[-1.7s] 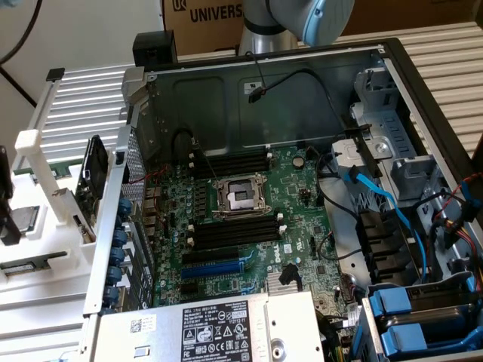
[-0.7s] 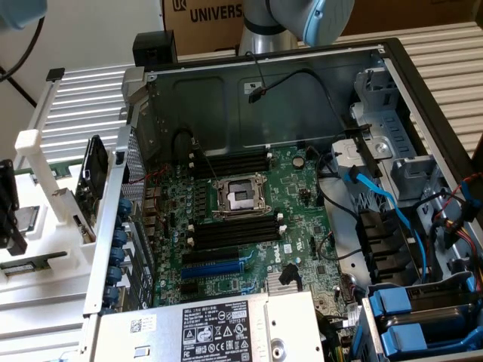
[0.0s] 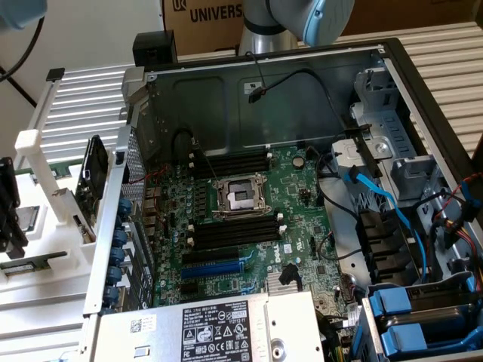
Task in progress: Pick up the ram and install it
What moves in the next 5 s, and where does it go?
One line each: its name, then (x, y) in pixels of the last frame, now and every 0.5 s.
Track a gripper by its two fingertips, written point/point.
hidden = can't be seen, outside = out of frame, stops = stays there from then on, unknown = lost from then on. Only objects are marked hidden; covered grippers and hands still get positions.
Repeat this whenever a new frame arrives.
black robot gripper: (15, 259)/(22, 244) (16, 261)/(22, 245) (17, 263)/(23, 247) (19, 265)/(24, 249) (22, 268)/(27, 252) (24, 270)/(28, 254) (25, 271)/(29, 255) (25, 271)/(29, 255) (25, 270)/(29, 256) (26, 267)/(28, 259) (26, 265)/(28, 261)

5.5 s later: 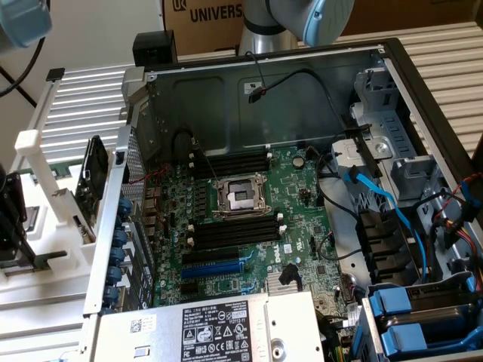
green RAM stick: (28, 262) (27, 260) (26, 258) (25, 255) (21, 249) (15, 241) (8, 231) (2, 219) (0, 205) (0, 191) (0, 176)
black robot gripper: (26, 265)/(28, 260) (25, 263)/(27, 258) (24, 260)/(25, 256) (22, 258)/(24, 253) (18, 252)/(20, 247) (11, 242)/(13, 238) (3, 231)/(5, 226) outside outside outside outside

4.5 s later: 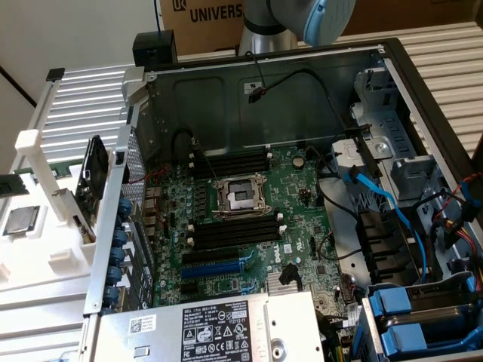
green RAM stick: (0, 191) (0, 176) (0, 161) (0, 154) (0, 151) (0, 148) (0, 148) (0, 147) (0, 145) (1, 143) (6, 141)

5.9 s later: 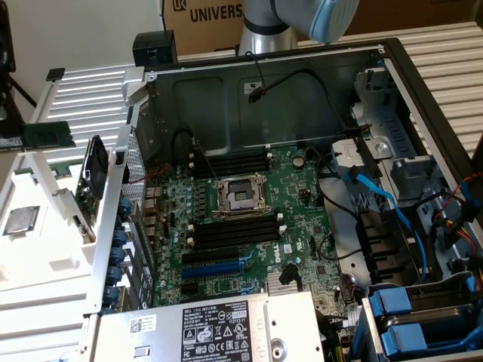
green RAM stick: (15, 137) (28, 132) (41, 127) (55, 122) (68, 117) (85, 113) (106, 110) (127, 107) (148, 104) (173, 102) (209, 99)
black robot gripper: (11, 137)/(14, 132) (25, 131)/(27, 127) (39, 126)/(41, 122) (52, 121)/(55, 116) (67, 115)/(69, 111) (85, 111)/(86, 106) (107, 108)/(108, 104) (128, 105)/(130, 101) (149, 103)/(150, 98) (174, 100)/(174, 96) (211, 97)/(212, 93)

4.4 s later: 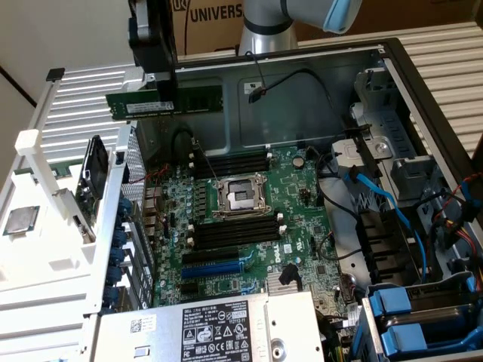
green RAM stick: (165, 103) (202, 99) (222, 103) (232, 110) (232, 112) (232, 114) (232, 116) (230, 118) (229, 121) stops
black robot gripper: (166, 101)/(167, 97) (204, 98)/(205, 93) (226, 101)/(226, 97) (235, 109)/(235, 104) (236, 111)/(236, 106) (237, 113)/(237, 108) (236, 115)/(236, 110) (234, 117)/(234, 112) (232, 121)/(232, 116) stops

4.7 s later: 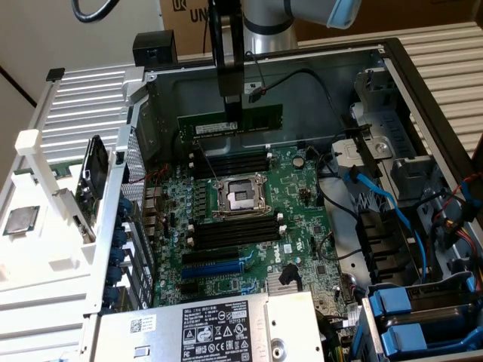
green RAM stick: (231, 123) (229, 123) (228, 123) (229, 124) (229, 127) (229, 135) (230, 142) (230, 146) (230, 149) (231, 154) (231, 160)
black robot gripper: (234, 121)/(234, 117) (232, 121)/(232, 117) (231, 121)/(231, 117) (231, 122)/(231, 118) (232, 125)/(232, 121) (232, 133)/(232, 129) (233, 141)/(233, 137) (233, 145)/(233, 140) (233, 148)/(233, 143) (233, 154)/(233, 149) (234, 159)/(234, 155)

